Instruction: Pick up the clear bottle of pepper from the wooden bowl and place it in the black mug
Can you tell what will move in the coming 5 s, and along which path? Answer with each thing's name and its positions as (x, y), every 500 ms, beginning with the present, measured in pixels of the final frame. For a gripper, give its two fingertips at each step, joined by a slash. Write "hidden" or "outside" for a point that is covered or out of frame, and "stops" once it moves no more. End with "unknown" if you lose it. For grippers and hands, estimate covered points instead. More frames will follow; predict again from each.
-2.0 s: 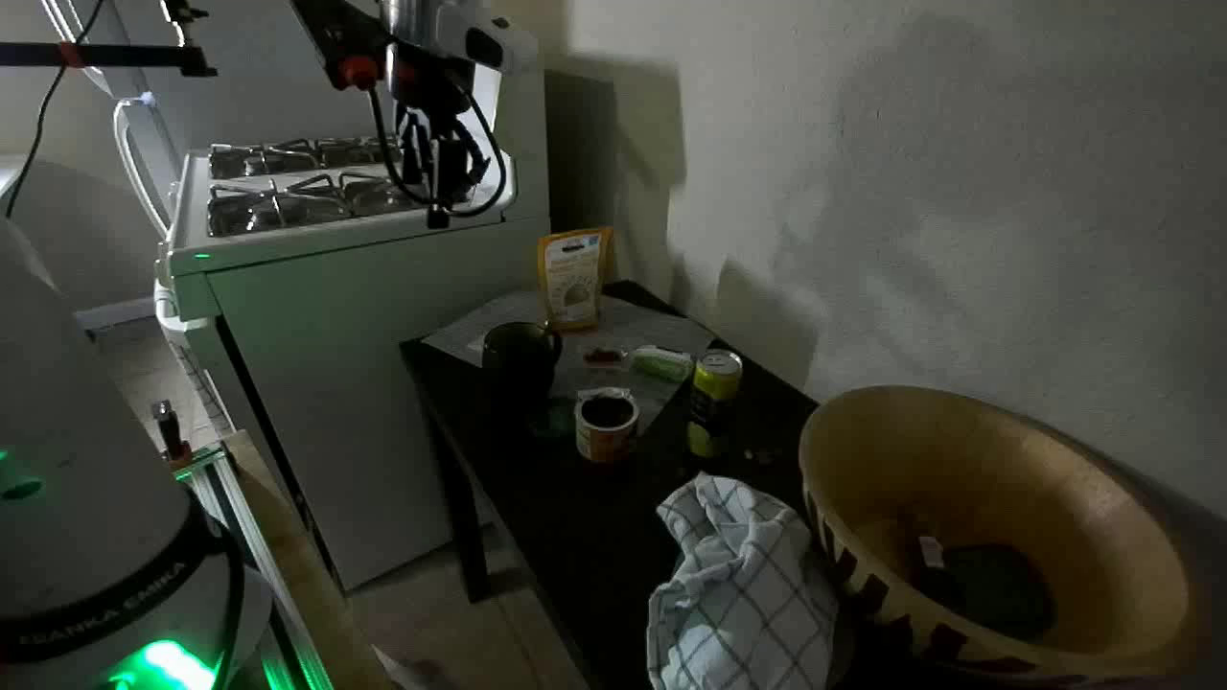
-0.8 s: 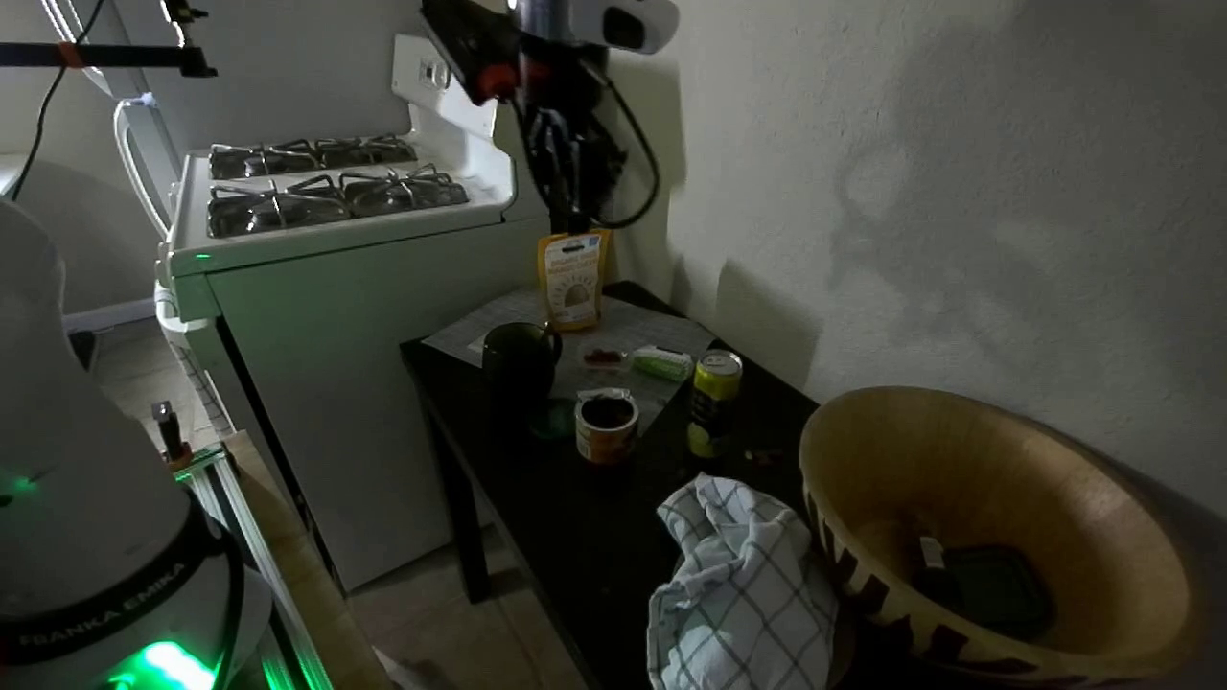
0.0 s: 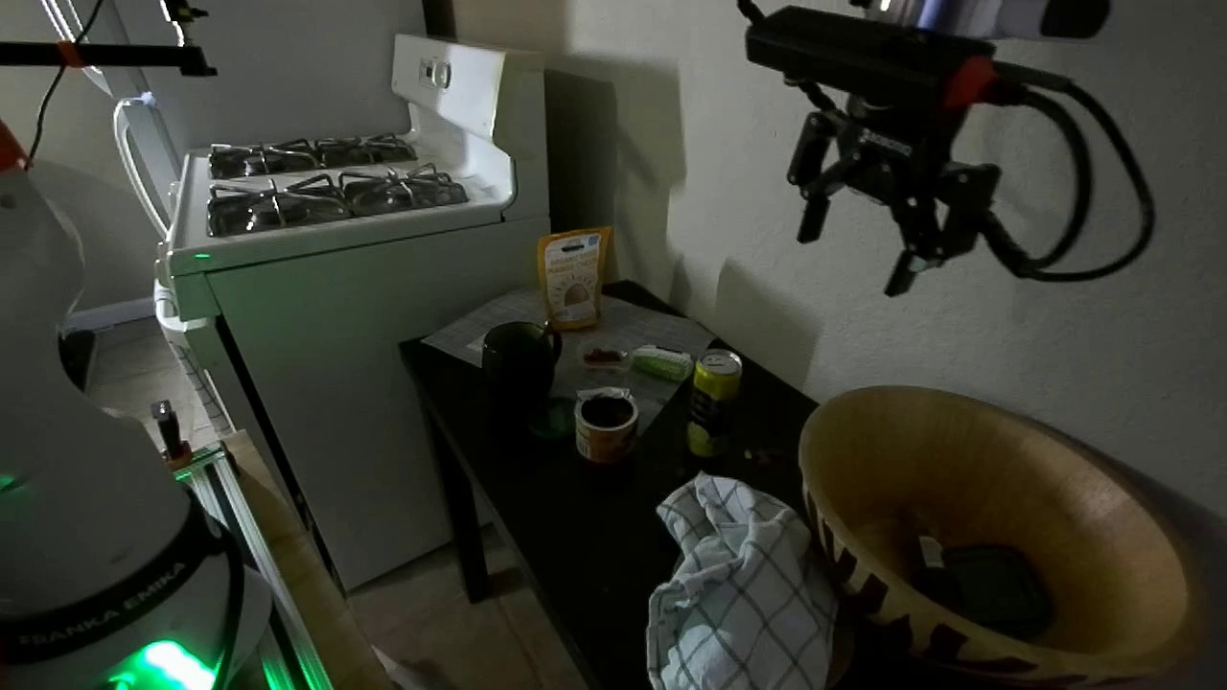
dark green lid: (985, 590) (985, 590) (985, 590) (985, 590) (985, 590) (985, 590) (985, 590) (982, 590) (962, 587) (943, 585) (936, 584)
gripper: (895, 294)/(812, 246) (1036, 347)/(927, 306) (1105, 384)/(962, 351) (1011, 493)/(888, 452) (1022, 550)/(902, 512) (1031, 546)/(914, 516) (1026, 607)/(915, 583) (1017, 601)/(912, 585) (996, 601)/(912, 587) (970, 588)/(921, 582) (983, 515)/(932, 515)

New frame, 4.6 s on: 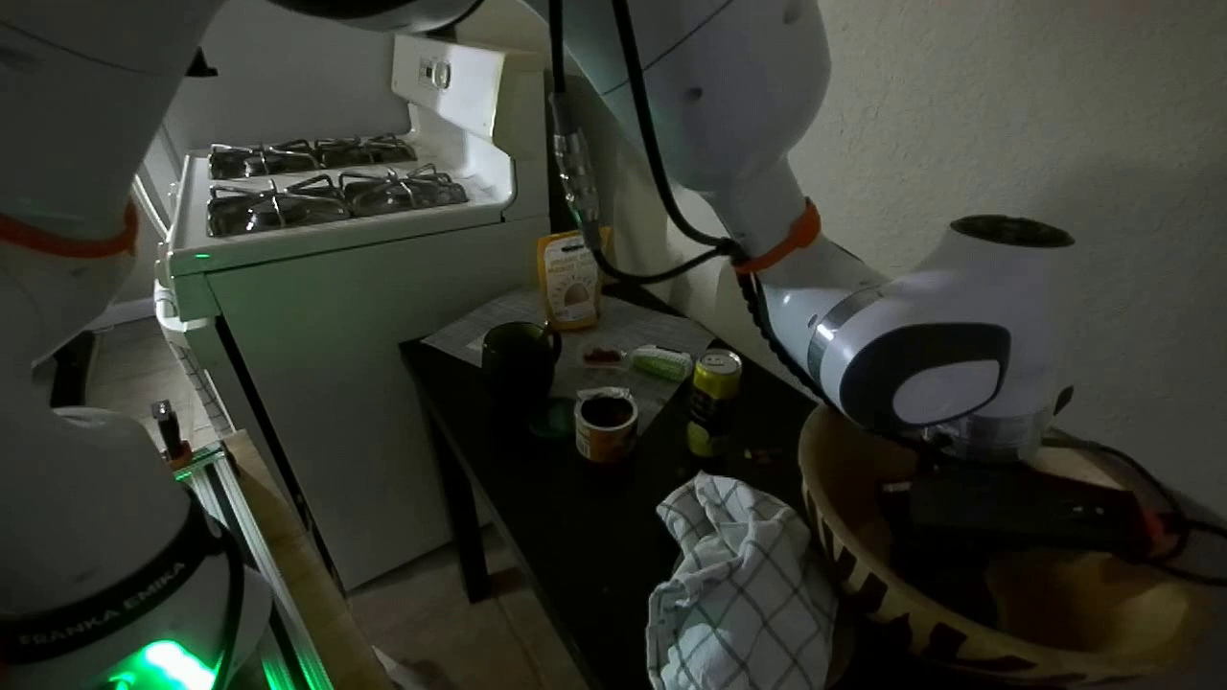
clear pepper bottle with red cap: hidden hidden (1043, 496) (923, 409) (810, 330) (768, 307) (676, 238) (638, 216) (595, 208) (544, 216) (520, 259)
gripper: (972, 572)/(924, 567) (989, 512)/(937, 513) (1079, 506)/(1016, 519) (1011, 369)/(971, 397) (854, 330)/(818, 357) (812, 293)/(788, 318) (706, 208)/(696, 224) (669, 187)/(661, 201) (622, 172)/(613, 183) (565, 182)/(549, 196) (540, 229)/(527, 245)

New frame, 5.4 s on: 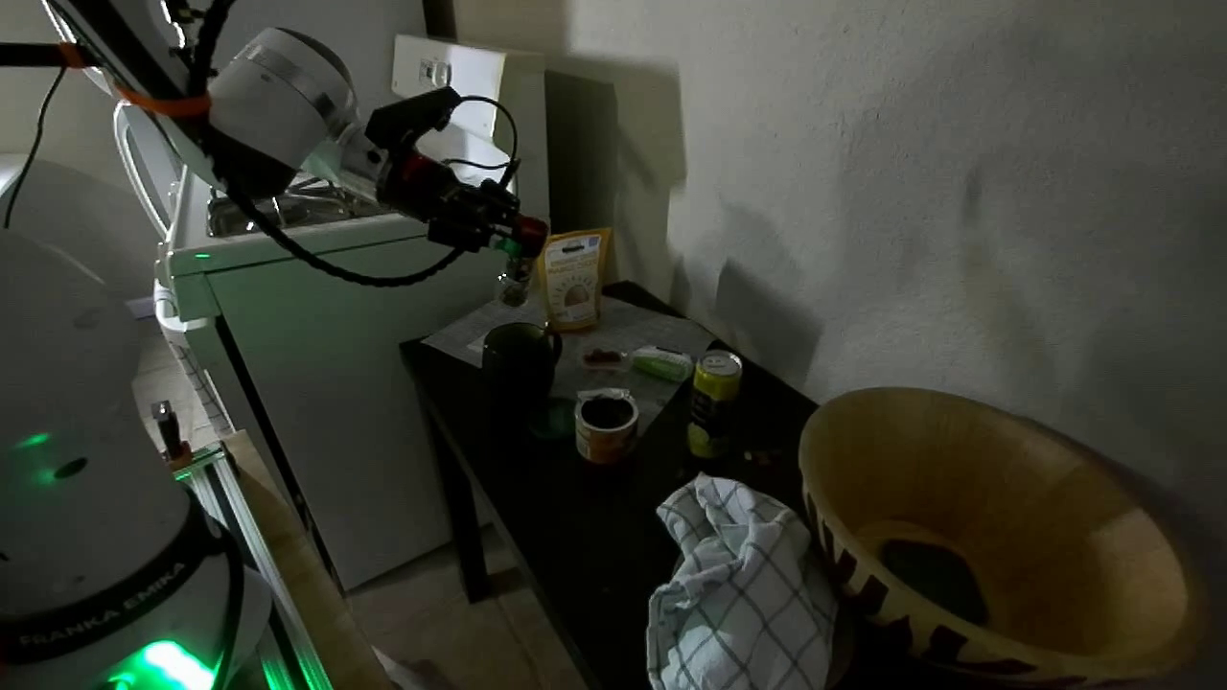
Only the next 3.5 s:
clear pepper bottle with red cap: (520, 263) (520, 295) (520, 299) (518, 310) (516, 324) (516, 340) (517, 357) (518, 362)
gripper: (541, 230)/(527, 245) (539, 260)/(523, 275) (537, 267)/(523, 282) (536, 278)/(522, 293) (534, 290)/(520, 305) (530, 309)/(517, 325) (530, 312)/(512, 334) (529, 292)/(504, 324)

